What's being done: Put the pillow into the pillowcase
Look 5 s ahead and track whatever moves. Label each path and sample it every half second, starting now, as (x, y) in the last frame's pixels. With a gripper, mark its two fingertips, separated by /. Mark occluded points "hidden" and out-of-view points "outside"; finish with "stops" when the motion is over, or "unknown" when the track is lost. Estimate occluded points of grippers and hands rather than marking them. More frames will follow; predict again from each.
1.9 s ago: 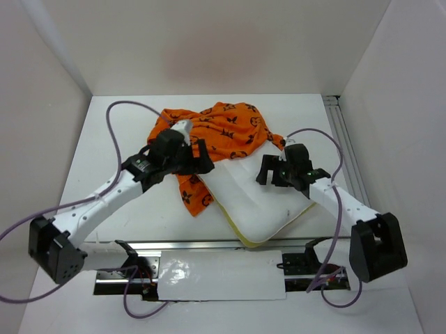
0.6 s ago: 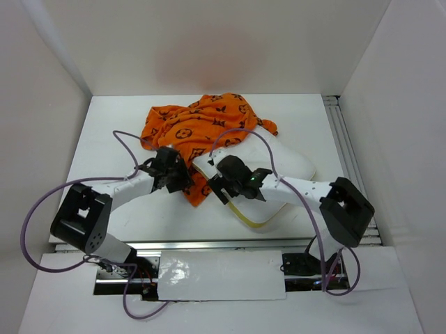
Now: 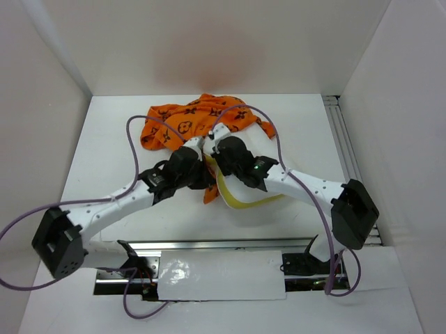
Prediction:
white pillow with yellow edge: (237, 159) (222, 147) (226, 161) (230, 170) (232, 173) (233, 174) (233, 174) (228, 172) (209, 167) (207, 167) (210, 170)
orange patterned pillowcase: (199, 130) (184, 140) (185, 152) (186, 159) (188, 163) (188, 164) (188, 164) (187, 162) (179, 158) stops
robot's left gripper: (215, 181)/(215, 181) (234, 202)/(234, 202) (235, 219)/(237, 220) (231, 223)/(251, 232) (221, 139)/(243, 142) (218, 127)/(236, 134) (231, 130)/(231, 130) (244, 123)/(244, 123) (253, 125)/(253, 125) (243, 129)/(243, 129) (251, 135)/(251, 135)
robot's right gripper: (222, 160)/(222, 160) (217, 141)/(217, 141) (216, 171)/(225, 167) (234, 162)/(257, 158) (267, 142)/(290, 144) (269, 141)/(286, 133) (265, 153)/(276, 145) (259, 143)/(259, 143) (233, 135)/(233, 135) (232, 136)/(246, 137) (249, 144)/(270, 144)

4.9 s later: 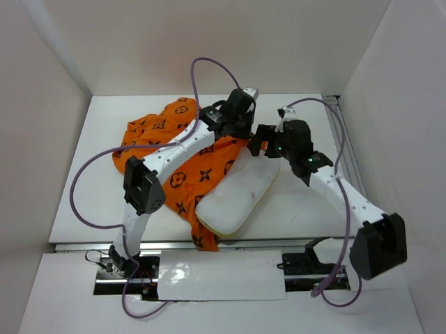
white pillow with yellow edge: (210, 170) (210, 170) (205, 164) (200, 159) (199, 158) (199, 158) (196, 155) (183, 147) (181, 152) (185, 156) (187, 158)
orange patterned pillowcase: (180, 160) (180, 160) (179, 156) (175, 152) (174, 150) (174, 150) (174, 150) (172, 151) (170, 153) (174, 157) (176, 159)
robot's left gripper: (250, 135)/(250, 135) (226, 158)/(248, 161) (191, 183)/(213, 180) (192, 167)/(214, 162) (175, 210)/(197, 205) (198, 211)/(201, 210) (204, 207)/(204, 207) (228, 205)/(228, 205) (220, 220)/(228, 222) (212, 186)/(230, 186) (226, 144)/(239, 145)
robot's right gripper: (248, 145)/(269, 145) (256, 167)/(277, 165) (239, 179)/(258, 176) (234, 160)/(253, 154) (221, 194)/(238, 179) (219, 204)/(235, 188) (219, 185)/(219, 185) (208, 159)/(208, 159) (209, 172)/(223, 168) (242, 163)/(266, 164) (260, 147)/(279, 154)

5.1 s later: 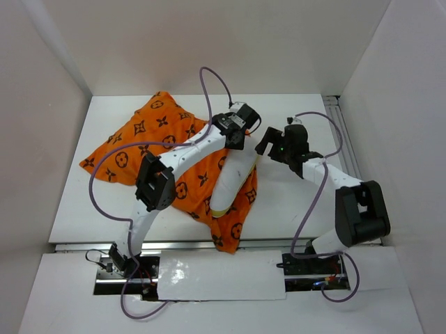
white pillow with yellow edge: (187, 158) (187, 158) (185, 156) (173, 153) (170, 156) (170, 159) (170, 159) (171, 152) stops
orange patterned pillowcase: (176, 159) (176, 159) (175, 159) (169, 159) (166, 162) (166, 164) (166, 164) (166, 158) (167, 155) stops
robot's left gripper: (225, 144)/(235, 145) (221, 143)/(223, 143) (235, 125)/(235, 125) (239, 120)/(239, 120) (225, 128)/(230, 128) (214, 153)/(236, 158) (214, 171)/(216, 172) (215, 157)/(215, 157) (210, 147)/(210, 147) (210, 146)/(210, 146) (207, 144)/(207, 144)
robot's right gripper: (257, 148)/(275, 155) (247, 149)/(261, 155) (242, 145)/(242, 145) (213, 125)/(213, 125) (220, 149)/(232, 149) (252, 154)/(271, 155) (257, 170)/(275, 170) (250, 176)/(264, 174) (227, 173)/(238, 173) (214, 162)/(225, 162) (214, 155)/(214, 155)

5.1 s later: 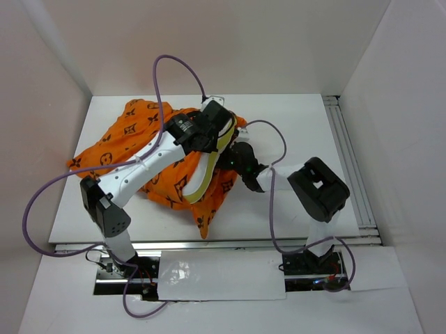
orange patterned pillowcase: (167, 154) (171, 153) (178, 154) (180, 156) (183, 157) (183, 158) (183, 159) (183, 158) stops
robot's left gripper: (206, 144)/(206, 144) (193, 147)/(193, 147) (200, 157)/(201, 157) (210, 158)/(232, 163) (189, 179)/(212, 182) (199, 181)/(221, 184) (202, 183)/(220, 186) (209, 184)/(218, 185) (216, 178)/(216, 178) stops
robot's right gripper: (215, 157)/(215, 157) (256, 161)/(256, 161) (271, 160)/(271, 160) (258, 152)/(258, 152) (270, 168)/(279, 169) (253, 184)/(268, 183) (236, 189)/(250, 188) (238, 171)/(238, 171) (234, 160)/(242, 158) (235, 181)/(254, 179) (242, 184)/(242, 184)

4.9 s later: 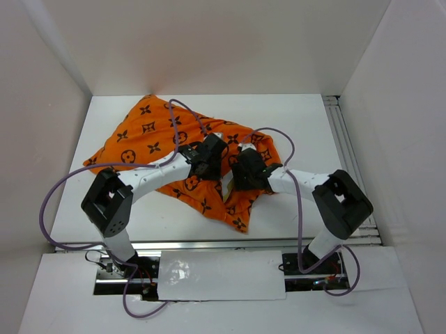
white pillow with yellow edge: (178, 152) (180, 151) (182, 151) (184, 155) (184, 155) (184, 155) (193, 157) (208, 167) (212, 171) stops
orange patterned pillowcase: (185, 157) (184, 154) (186, 152) (190, 157) (191, 158) (191, 158) (198, 160) (211, 168) (215, 172) stops
robot's left gripper: (217, 178)/(217, 178) (222, 176)/(222, 176) (231, 175)/(234, 175) (170, 139)/(193, 132) (124, 145)/(144, 132) (113, 148)/(127, 137) (131, 150)/(131, 150) (139, 175)/(139, 175) (124, 173)/(140, 157) (134, 150)/(148, 136) (151, 143)/(160, 135)
robot's right gripper: (236, 186)/(248, 183) (243, 169)/(243, 169) (245, 154)/(245, 154) (248, 155)/(248, 155) (238, 172)/(256, 169) (229, 159)/(249, 154) (237, 164)/(237, 164) (279, 146)/(279, 146) (276, 152)/(297, 153) (290, 130)/(312, 135) (292, 128)/(313, 136)

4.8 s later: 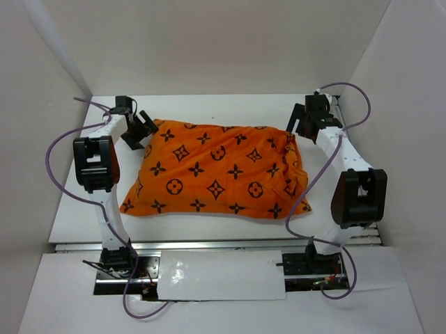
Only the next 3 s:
white pillow with yellow edge: (212, 168) (213, 167) (214, 165) (212, 120) (211, 128) (209, 148) (209, 148)
orange patterned pillowcase: (216, 169) (217, 168) (218, 165) (217, 120) (215, 127) (212, 146) (212, 146)
robot's left gripper: (144, 147)/(159, 135) (159, 139)/(159, 139) (145, 116)/(145, 116) (95, 59)/(95, 59) (123, 196)/(137, 178) (123, 182)/(138, 164) (116, 171)/(132, 154)
robot's right gripper: (293, 129)/(314, 136) (291, 132)/(309, 142) (292, 124)/(292, 124) (337, 39)/(337, 39) (294, 162)/(312, 173) (300, 133)/(320, 142) (301, 130)/(322, 140)

